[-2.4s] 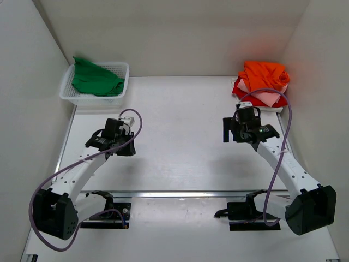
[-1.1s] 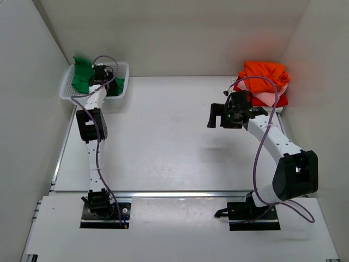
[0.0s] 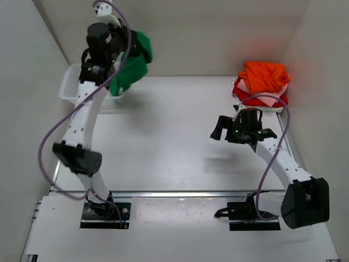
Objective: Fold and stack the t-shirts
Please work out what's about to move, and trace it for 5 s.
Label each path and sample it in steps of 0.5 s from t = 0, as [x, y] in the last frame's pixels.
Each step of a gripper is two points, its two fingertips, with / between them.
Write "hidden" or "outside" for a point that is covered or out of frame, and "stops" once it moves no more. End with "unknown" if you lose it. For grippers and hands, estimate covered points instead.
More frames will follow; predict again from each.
green t-shirt: [131, 63] [172, 123] [184, 141] [183, 142] [183, 142] [185, 137] [184, 139] [196, 100] [187, 110] [176, 114] [172, 57]
robot's left gripper: [132, 31]/[132, 31] [147, 80]/[147, 80] [140, 132]/[148, 130] [138, 170]/[146, 169] [152, 173]/[152, 173] [138, 144]/[138, 144] [136, 148]/[136, 148] [104, 55]/[104, 55] [93, 47]/[93, 47] [127, 44]/[127, 44] [110, 25]/[110, 25]
robot's right gripper: [211, 135]/[228, 138] [216, 139]/[233, 142] [219, 148]/[238, 151] [226, 149]/[245, 153] [231, 152]/[250, 158] [238, 154]/[247, 158] [240, 152]/[241, 152] [288, 84]/[290, 84] [287, 72]/[289, 72] [239, 75]/[241, 74] [257, 50]/[259, 50]

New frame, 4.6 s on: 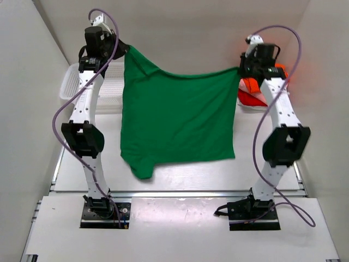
green t-shirt: [175, 114] [172, 54] [180, 108] [176, 150] [177, 115] [177, 80] [173, 91] [175, 118] [198, 133] [188, 114] [188, 79]
robot's left gripper: [127, 46]/[127, 46] [112, 28]/[112, 28] [136, 140]/[136, 140] [133, 146]/[133, 146] [131, 126]/[131, 126] [111, 42]/[111, 42] [131, 115]/[131, 115] [132, 124]/[132, 124] [125, 98]/[125, 98] [136, 67]/[136, 67] [132, 79]/[132, 79]
robot's right gripper: [238, 71]/[239, 70] [257, 55]/[258, 55] [234, 136]/[235, 136] [235, 161]/[236, 162] [232, 148]/[234, 148] [257, 52]/[259, 52] [233, 122]/[234, 122] [235, 126]/[236, 126] [253, 98]/[254, 98] [235, 74]/[236, 74] [244, 76]/[245, 77]

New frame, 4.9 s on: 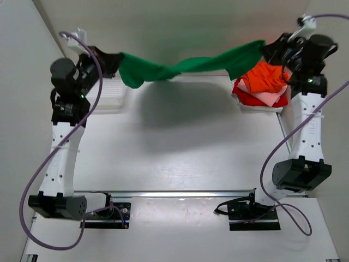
green t-shirt: [192, 65] [176, 117] [176, 125] [175, 122] [175, 119] [176, 117] [176, 117] [176, 117] [176, 122] [175, 133] [174, 135]
robot's left gripper: [124, 55]/[124, 55] [139, 136]/[139, 136] [132, 142]/[132, 142] [127, 126]/[127, 126] [129, 115]/[129, 115] [132, 104]/[132, 104] [126, 106]/[131, 103] [131, 135]/[136, 133] [136, 140]/[136, 140] [130, 157]/[132, 157] [132, 113]/[141, 111]
robot's right gripper: [259, 49]/[260, 49] [230, 137]/[231, 137] [232, 155]/[233, 155] [232, 150]/[233, 150] [233, 147]/[234, 147] [234, 140]/[235, 141] [230, 136]/[248, 138] [223, 146]/[236, 150] [233, 151]/[235, 151] [229, 160]/[241, 163] [231, 120]/[245, 123]

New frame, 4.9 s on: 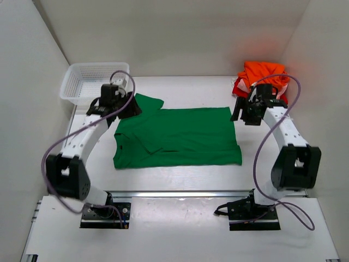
green t-shirt: [174, 135] [174, 135] [174, 135] [174, 135] [174, 135] [174, 135] [174, 135] [174, 136] [174, 137] [175, 140] [176, 145]
robot's left gripper: [132, 113]/[141, 111] [137, 96]/[147, 94] [137, 93]/[146, 91] [144, 96]/[147, 96] [146, 96]/[150, 96] [138, 100]/[147, 100] [140, 102]/[149, 102] [144, 105]/[149, 105] [149, 106]/[149, 106] [140, 117]/[140, 117] [132, 134]/[132, 134]
robot's right gripper: [231, 120]/[245, 123] [223, 109]/[236, 113] [220, 107]/[233, 111] [220, 106]/[233, 110] [221, 106]/[234, 110] [221, 106]/[234, 110] [220, 105]/[234, 110] [219, 108]/[225, 109] [220, 110]/[221, 110] [224, 106]/[225, 106] [226, 129]/[227, 129]

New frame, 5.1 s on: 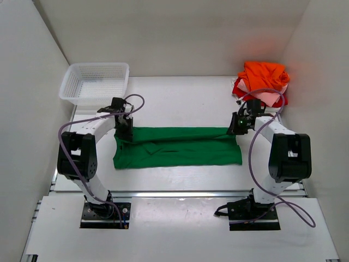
green t-shirt: [176, 147] [176, 149] [176, 149] [181, 144] [177, 140] stops
robot's left gripper: [131, 140]/[131, 140] [128, 147]/[131, 147] [137, 145]/[139, 145] [159, 123]/[160, 123] [169, 110]/[169, 110] [161, 104]/[163, 103] [152, 173]/[152, 173] [149, 175]/[149, 175] [149, 176]/[150, 176] [153, 179]/[153, 179] [154, 179]/[154, 179]
robot's right gripper: [227, 133]/[229, 133] [226, 139]/[235, 140] [217, 133]/[228, 134] [206, 163]/[215, 164] [178, 176]/[185, 175] [181, 172]/[185, 171] [175, 165]/[178, 164] [168, 165]/[171, 165] [173, 166]/[175, 166] [174, 168]/[177, 167] [175, 169]/[176, 169]

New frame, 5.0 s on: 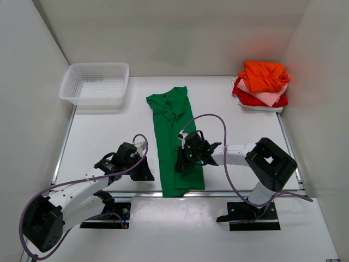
green t-shirt: [177, 140] [180, 141] [180, 141] [182, 134] [185, 121] [185, 121] [185, 120] [184, 133] [184, 129] [185, 121] [185, 120]
robot's left gripper: [154, 179]/[154, 179] [157, 182]/[157, 182] [167, 142]/[168, 141] [168, 123]/[169, 123] [172, 109]/[174, 109] [150, 153]/[157, 152] [156, 158]/[163, 157] [160, 173]/[160, 173] [160, 158]/[160, 158] [161, 120]/[164, 119] [155, 133]/[162, 131]
robot's right gripper: [175, 169]/[175, 169] [186, 168]/[188, 167] [194, 165]/[197, 165] [193, 169]/[196, 168] [188, 153]/[193, 152] [196, 162]/[207, 162] [189, 162]/[198, 163] [194, 179]/[195, 179] [200, 165]/[201, 165] [199, 128]/[202, 129] [200, 135]/[209, 136]

